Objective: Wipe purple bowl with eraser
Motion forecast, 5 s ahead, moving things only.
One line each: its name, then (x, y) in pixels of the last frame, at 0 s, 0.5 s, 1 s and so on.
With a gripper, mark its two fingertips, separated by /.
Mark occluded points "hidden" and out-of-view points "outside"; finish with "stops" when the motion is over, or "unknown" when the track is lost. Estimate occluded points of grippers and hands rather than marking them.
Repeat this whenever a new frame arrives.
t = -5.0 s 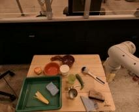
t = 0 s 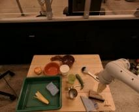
robot's right gripper: (98, 92)/(95, 76) (97, 95)/(94, 78) (95, 97)/(92, 80) (94, 101)/(90, 84) (93, 105)/(89, 87) (93, 106)/(89, 89) (98, 105)/(95, 87) (98, 103)/(95, 86) (97, 101)/(95, 85) (97, 98)/(95, 91) (97, 96)/(96, 95)

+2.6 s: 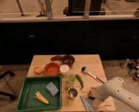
wooden eraser with black felt: (97, 96) (97, 96) (97, 96) (97, 95) (96, 95) (96, 94) (93, 91) (91, 89) (88, 86) (86, 83) (83, 80)
robot's right gripper: (94, 106)/(90, 88) (99, 104)/(95, 87) (98, 102)/(95, 85) (97, 101)/(95, 86) (97, 98)/(96, 92) (97, 96)/(96, 95) (98, 95)/(98, 94) (99, 94)/(98, 93) (98, 90)/(98, 89) (95, 83)/(95, 82) (92, 78)/(92, 77)

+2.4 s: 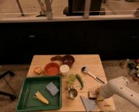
wooden eraser with black felt: (96, 95) (94, 92) (91, 89) (89, 86) (86, 83) (84, 80) (81, 77) (79, 75) (76, 72) (74, 69) (71, 66)
robot's right gripper: (97, 96)/(96, 95) (98, 96)/(97, 95) (98, 95)/(98, 94) (99, 91)/(98, 90) (96, 84)/(96, 83) (93, 79)/(92, 78) (88, 74)/(88, 73) (84, 71)/(83, 70) (79, 68)/(79, 67) (75, 66)/(75, 66) (71, 66)/(71, 65)

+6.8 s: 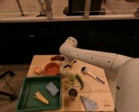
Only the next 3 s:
wooden eraser with black felt: (69, 63) (69, 61) (68, 59) (67, 59) (67, 59) (67, 59) (65, 59)
robot's right gripper: (68, 63)/(68, 62) (69, 60)/(68, 59) (68, 59)/(68, 58) (67, 58)/(67, 58) (67, 59)/(67, 58) (67, 59)/(67, 59) (65, 60)/(65, 59)

